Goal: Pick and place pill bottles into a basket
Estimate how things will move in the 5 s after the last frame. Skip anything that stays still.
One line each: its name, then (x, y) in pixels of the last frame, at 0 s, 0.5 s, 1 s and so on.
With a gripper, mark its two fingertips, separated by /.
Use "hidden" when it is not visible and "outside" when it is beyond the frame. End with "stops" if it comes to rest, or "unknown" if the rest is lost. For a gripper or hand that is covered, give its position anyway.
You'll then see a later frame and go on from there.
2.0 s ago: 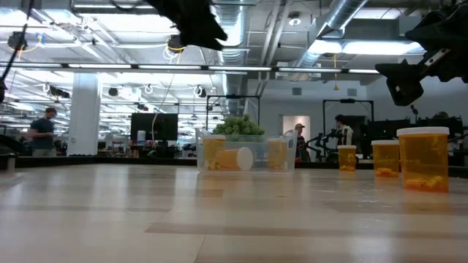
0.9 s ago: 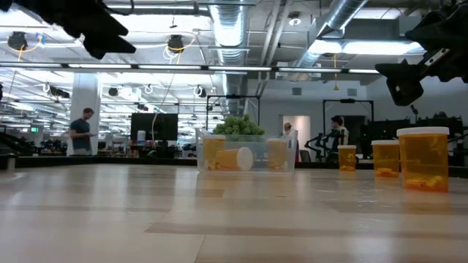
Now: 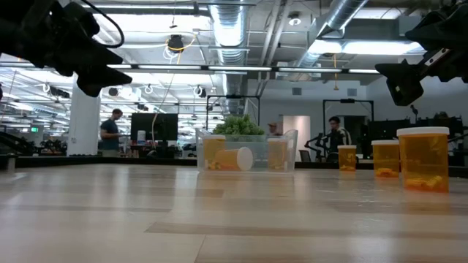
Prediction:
robot's left gripper: (132, 78)/(123, 62) (127, 67)/(120, 51) (125, 63)/(117, 46) (125, 50)/(114, 32) (114, 55)/(89, 35) (116, 60)/(95, 40) stops
robot's right gripper: (405, 39)/(377, 68) (405, 39)/(377, 68) (405, 39)/(377, 68) (405, 39)/(377, 68) (405, 39)/(377, 68) (405, 39)/(377, 68) (405, 39)/(377, 68) (403, 24)/(377, 59) (389, 18)/(373, 57) (371, 40)/(360, 62) (343, 77)/(352, 78)

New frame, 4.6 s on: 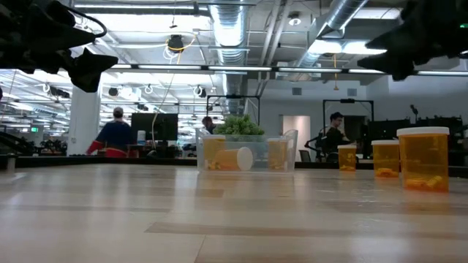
orange pill bottle: (347, 158) (347, 158) (347, 158) (347, 158) (347, 158) (347, 158) (347, 158) (346, 157) (342, 155) (337, 153) (324, 136)
robot's right gripper: (364, 49)/(358, 64) (341, 84)/(352, 86) (340, 102)/(355, 111) (341, 114)/(357, 122) (348, 138)/(365, 142) (339, 137)/(356, 141) (339, 143)/(356, 145) (339, 146)/(356, 149) (332, 150)/(347, 153) (334, 153)/(344, 155) (320, 137)/(329, 140)

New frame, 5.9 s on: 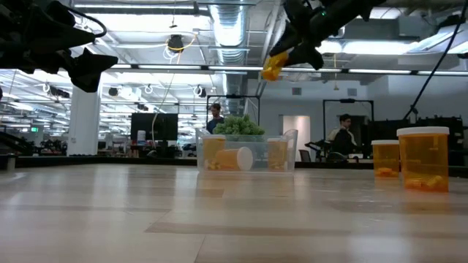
orange pill bottle: (275, 66) (261, 90) (253, 117) (253, 138) (252, 154) stops
robot's right gripper: (272, 56)/(277, 65) (256, 76)/(261, 85) (250, 112)/(256, 118) (251, 135)/(257, 139) (247, 133)/(256, 139) (231, 95)/(238, 103) (274, 30)/(273, 44) (330, 37)/(325, 47) (374, 78)/(368, 85) (374, 93)/(374, 98) (374, 95)/(374, 100)

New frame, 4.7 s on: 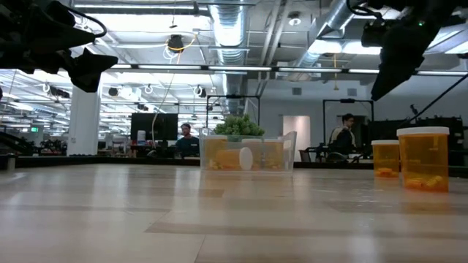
orange pill bottle: (386, 159) (386, 159) (386, 159) (386, 159) (386, 159) (386, 159) (382, 159) (380, 159) (380, 159) (376, 158) (335, 107)
robot's right gripper: (374, 94)/(374, 99) (375, 87)/(373, 94) (349, 43)/(351, 59) (367, 79)/(372, 95) (382, 104)/(390, 119) (388, 126)/(403, 137) (385, 130)/(396, 140) (381, 142)/(392, 149) (371, 151)/(383, 154) (367, 149)/(375, 152) (328, 99)/(334, 107)

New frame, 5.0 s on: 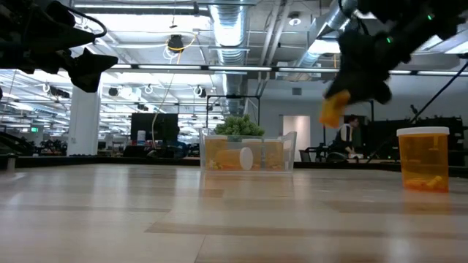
orange pill bottle: (335, 107) (297, 94) (282, 122) (281, 150) (281, 152) stops
orange pill bottle: (424, 159) (424, 159) (424, 159) (424, 159) (424, 159) (424, 159) (424, 159) (424, 159) (424, 159) (425, 159) (412, 151)
robot's right gripper: (328, 99)/(334, 107) (288, 86)/(294, 94) (277, 116)/(283, 122) (276, 134)/(283, 139) (272, 131)/(280, 137) (265, 103)/(270, 110) (333, 42)/(320, 59) (421, 58)/(385, 73) (457, 101)/(412, 111) (455, 124)/(409, 131) (450, 145)/(404, 148)

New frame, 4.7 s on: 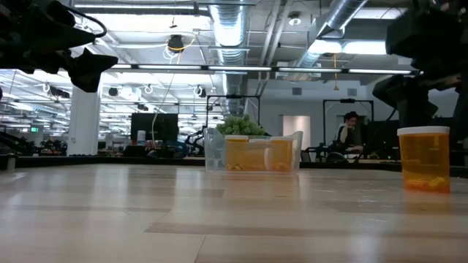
orange pill bottle: (425, 159) (404, 146) (362, 118) (252, 55) (226, 84) (224, 122) (224, 139) (223, 153) stops
robot's right gripper: (453, 132)/(407, 138) (441, 146)/(406, 149) (368, 106)/(348, 113) (245, 38)/(248, 48) (219, 74)/(225, 81) (220, 114)/(226, 118) (217, 125)/(223, 129) (213, 119)/(220, 124) (211, 78)/(216, 88) (258, 12)/(255, 27) outside/(305, 9)

